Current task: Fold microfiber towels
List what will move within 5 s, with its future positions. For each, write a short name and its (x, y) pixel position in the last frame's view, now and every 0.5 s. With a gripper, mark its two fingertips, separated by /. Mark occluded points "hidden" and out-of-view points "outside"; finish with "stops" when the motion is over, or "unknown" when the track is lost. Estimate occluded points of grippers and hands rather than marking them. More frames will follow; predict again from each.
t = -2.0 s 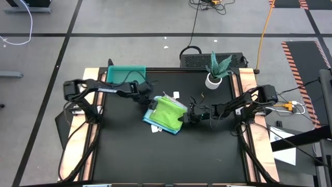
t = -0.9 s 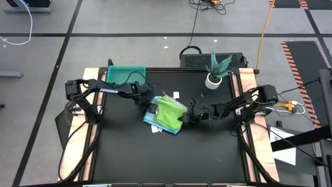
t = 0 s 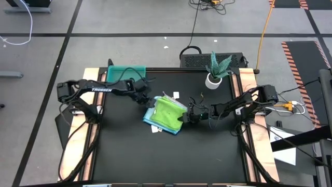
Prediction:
robot's left gripper: (149, 105)/(154, 107) (151, 104)/(156, 107) (147, 103)/(155, 106) (151, 107)/(158, 110) (154, 106)/(160, 109) (153, 106)/(160, 109) (153, 106)/(160, 109) (155, 109)/(159, 111) (148, 101)/(153, 103) (149, 106)/(152, 108) (146, 104)/(152, 107)
robot's right gripper: (180, 119)/(185, 119) (179, 119)/(184, 119) (179, 119)/(183, 118) (179, 118)/(184, 117) (181, 118)/(186, 117) (182, 116)/(187, 115) stops

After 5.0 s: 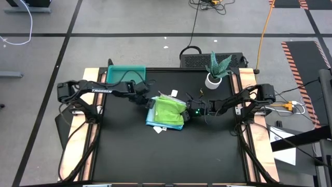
robot's left gripper: (146, 104)/(152, 107) (153, 108)/(161, 110) (151, 108)/(157, 110) (149, 108)/(156, 110) (151, 107)/(157, 109) (150, 107)/(157, 110) (154, 111)/(163, 113) (150, 113)/(157, 116) (150, 119)/(156, 121) (152, 104)/(158, 105) (155, 111)/(161, 113)

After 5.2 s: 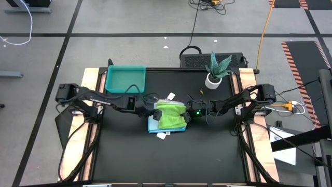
robot's left gripper: (156, 114)/(162, 116) (146, 118)/(152, 120) (151, 112)/(157, 114) (151, 110)/(157, 112) (149, 109)/(155, 111) (146, 109)/(152, 111) (147, 108)/(153, 110) (147, 108)/(153, 110) (149, 111)/(155, 113) (146, 115)/(153, 117) (161, 118)/(166, 118)

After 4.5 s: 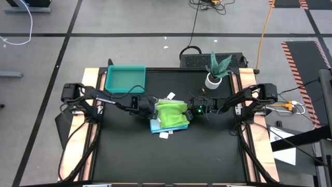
green microfiber towel: (173, 115) (174, 114) (174, 113) (169, 109) (155, 98) (140, 87) (128, 78) (128, 77) (128, 78) (126, 78) (123, 78)
pale blue microfiber towel: (169, 115) (171, 115) (172, 114) (167, 111) (153, 99) (138, 88) (127, 79) stops
bright blue microfiber towel: (169, 116) (171, 116) (172, 116) (167, 112) (153, 101) (138, 90) (126, 81) stops
robot's left gripper: (146, 115)/(153, 117) (161, 118)/(166, 118) (162, 118)/(162, 118) (162, 112)/(163, 113) (148, 93)/(149, 93) (134, 82)/(135, 82) (116, 75)/(117, 75) (111, 77)/(112, 77) (104, 76)/(112, 75) (100, 71)/(109, 71) (98, 71)/(106, 70)
robot's right gripper: (183, 113)/(184, 112) (182, 114)/(184, 113) (182, 114)/(184, 113) (177, 112)/(177, 112) (163, 94)/(163, 94) (146, 84)/(146, 84) (138, 79)/(138, 79) (138, 77)/(138, 77) (138, 78)/(141, 75) (142, 74)/(144, 71) (139, 84)/(141, 80)

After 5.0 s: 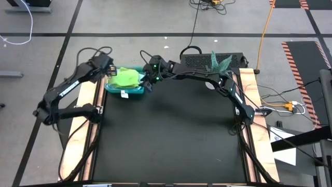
robot's left gripper: (98, 71)/(106, 70) (102, 76)/(111, 75) (103, 77)/(111, 77) (99, 77)/(110, 77) (93, 74)/(105, 76) (95, 70)/(107, 71) (106, 81)/(117, 83) (108, 83)/(119, 85) (111, 82)/(122, 84) (118, 78)/(129, 82) (121, 77)/(128, 81)
robot's right gripper: (139, 84)/(141, 80) (142, 86)/(144, 82) (142, 87)/(143, 84) (142, 89)/(143, 85) (142, 89)/(143, 85) (141, 88)/(143, 84) (143, 88)/(144, 85) (143, 81)/(144, 79) (142, 86)/(142, 86) (164, 76)/(164, 76) (182, 82)/(182, 82)

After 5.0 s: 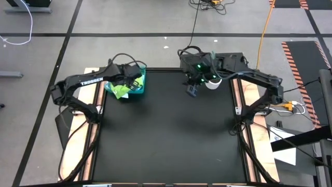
robot's left gripper: (121, 77)/(128, 81) (114, 69)/(119, 72) (117, 71)/(121, 74) (112, 74)/(116, 77) (114, 76)/(118, 79) (113, 75)/(113, 76) (111, 67)/(112, 67) (112, 66)/(115, 68) (115, 63)/(122, 67) (130, 78)/(133, 81) (132, 79)/(133, 80)
robot's right gripper: (182, 82)/(182, 82) (192, 91)/(192, 91) (195, 90)/(195, 90) (195, 83)/(195, 83) stops

